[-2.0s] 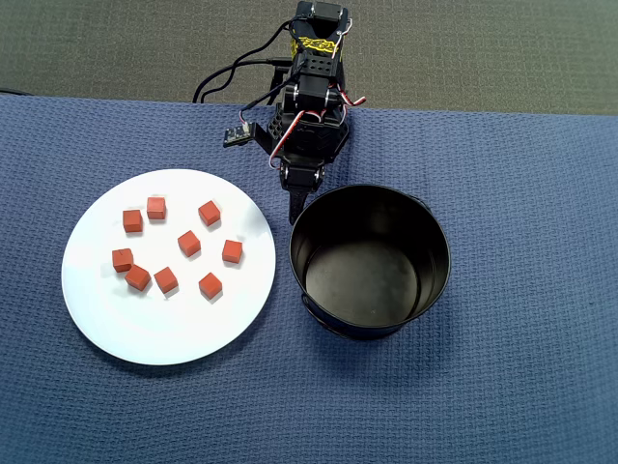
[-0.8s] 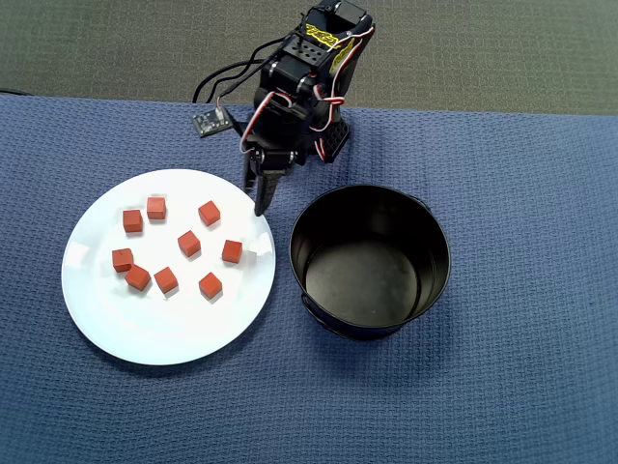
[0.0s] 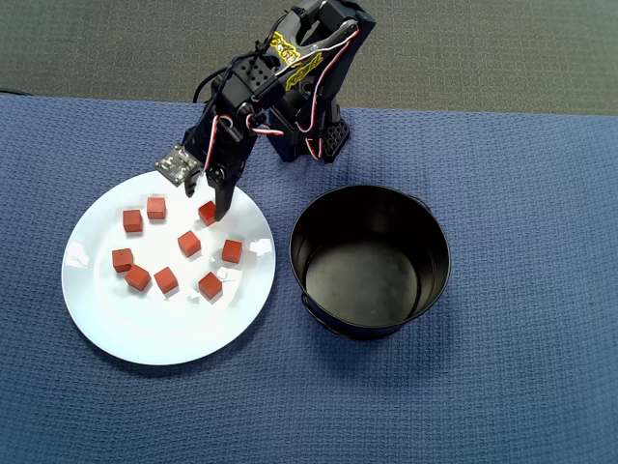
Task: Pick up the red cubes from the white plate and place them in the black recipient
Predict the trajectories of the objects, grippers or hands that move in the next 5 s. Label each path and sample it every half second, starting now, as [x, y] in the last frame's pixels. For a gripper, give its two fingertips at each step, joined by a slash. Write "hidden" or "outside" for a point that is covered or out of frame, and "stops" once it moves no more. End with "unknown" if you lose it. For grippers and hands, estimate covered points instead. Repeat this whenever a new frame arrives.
red cube: [210, 213] [210, 213] [206, 213] [248, 203] [351, 222] [397, 259] stops
gripper: [190, 203]/[206, 216] [196, 211]/[210, 226] [199, 215]/[201, 218] [223, 178]/[225, 180] [348, 218]/[353, 223] [246, 216]/[262, 238] [227, 231]/[223, 255] [238, 237]/[232, 258] [237, 237]/[235, 259] [231, 240]/[230, 253] [231, 240]/[231, 248]

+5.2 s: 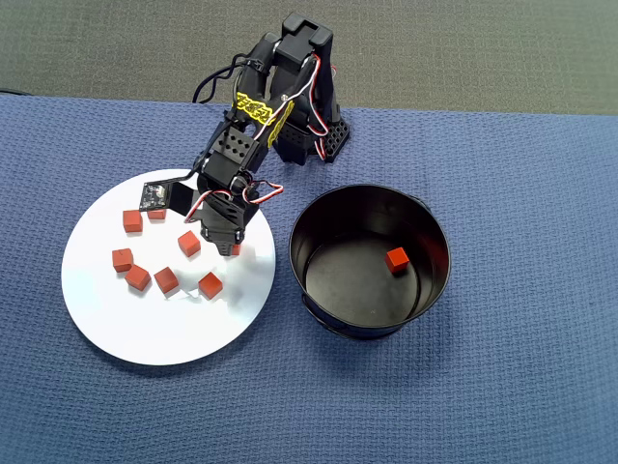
red cube: [397, 259] [397, 259] [398, 254] [397, 252] [397, 252] [397, 252] [397, 252] [397, 252] [397, 252] [381, 256] [375, 258]
red cube: [231, 246] [249, 215] [377, 264] [408, 280] stops
red cube: [189, 244] [189, 244] [189, 244] [189, 244] [189, 244] [189, 244] [233, 231] [277, 219] [322, 207] [351, 288] [363, 320]
gripper: [231, 240]/[231, 243] [230, 210]/[228, 212] [362, 217]/[373, 240] [219, 218]/[230, 251] [192, 225]/[213, 253] [187, 232]/[204, 256] [182, 238]/[189, 249] [198, 226]/[198, 230] [318, 205]/[320, 208] [266, 226]/[288, 253] [194, 254]/[219, 280]

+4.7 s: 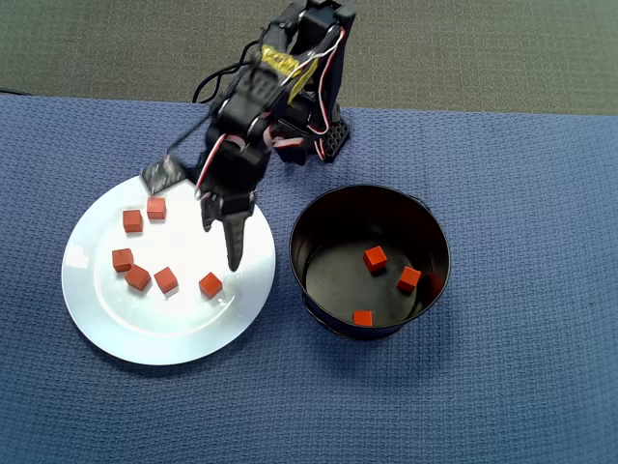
red cube: [375, 258] [375, 258] [375, 258] [375, 258] [375, 258] [375, 264] [376, 271] stops
red cube: [210, 285] [210, 285] [207, 282] [211, 257] [215, 232] [251, 250] [295, 278] [321, 295] stops
gripper: [209, 237]/[228, 267] [189, 263]/[210, 285] [195, 276]/[209, 292] [204, 280]/[210, 287] [194, 243]/[195, 245] [336, 201]/[344, 207] [225, 227]/[237, 252] [157, 232]/[166, 258] [145, 258]/[157, 283] [159, 271]/[171, 294] [174, 275]/[185, 296]

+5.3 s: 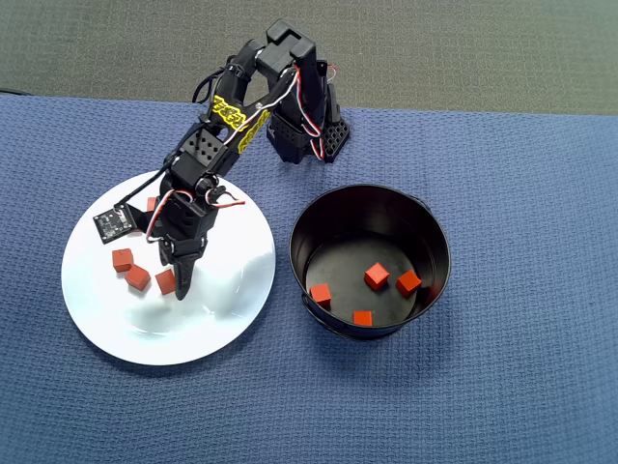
red cube: [167, 281] [167, 281] [228, 275] [288, 270] [342, 268] [360, 280] stops
gripper: [167, 273]/[177, 294] [165, 276]/[174, 295] [156, 264]/[157, 267] [218, 215]/[218, 218] [296, 226]/[317, 253] [161, 221]/[174, 254] [139, 241]/[146, 271] [143, 255]/[149, 283] [135, 258]/[139, 284] [129, 252]/[132, 277] [116, 254]/[118, 278]

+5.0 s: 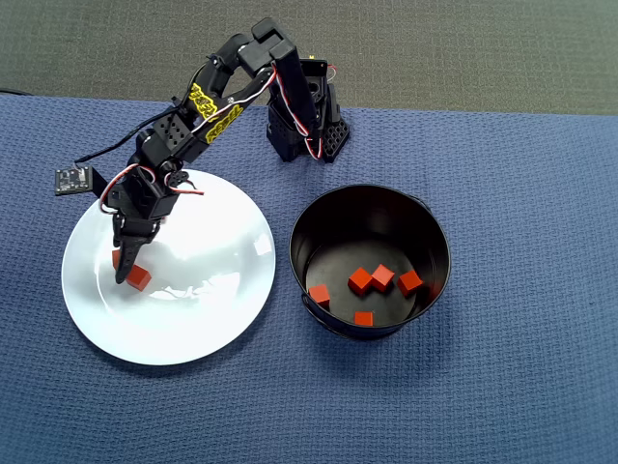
red cube: [360, 280] [360, 280] [360, 280] [360, 280] [360, 280] [360, 280] [360, 280] [360, 280] [364, 276] [370, 271] [370, 271]
red cube: [123, 260] [123, 260] [123, 260] [123, 260] [122, 257] [122, 247] [152, 216] [269, 228] [368, 271] [393, 316] [393, 316]
gripper: [116, 254]/[118, 278] [111, 253]/[112, 274] [113, 253]/[114, 274] [120, 259]/[122, 278] [123, 261]/[125, 275] [120, 256]/[120, 259] [145, 217]/[144, 219] [282, 230]/[282, 232] [330, 224]/[348, 246] [200, 256]/[214, 284] [165, 256]/[170, 282]

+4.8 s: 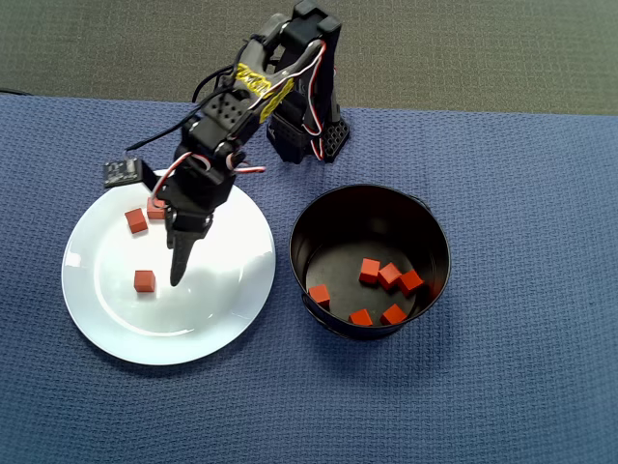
red cube: [389, 276] [389, 276] [389, 276] [389, 276] [389, 276] [389, 276] [389, 276] [389, 276] [389, 276] [388, 280] [386, 290]
red cube: [145, 281] [145, 281] [145, 281] [145, 281] [145, 281] [144, 282] [143, 282] [138, 270] [154, 248] [234, 241] [350, 250]
gripper: [171, 255]/[175, 282] [131, 262]/[147, 287] [122, 266]/[140, 290] [123, 276]/[140, 297] [131, 283]/[144, 300] [147, 280]/[156, 290] [140, 286]/[148, 296] [141, 284]/[143, 287] [126, 250]/[128, 253] [245, 248]/[246, 250] [345, 232]/[365, 249]

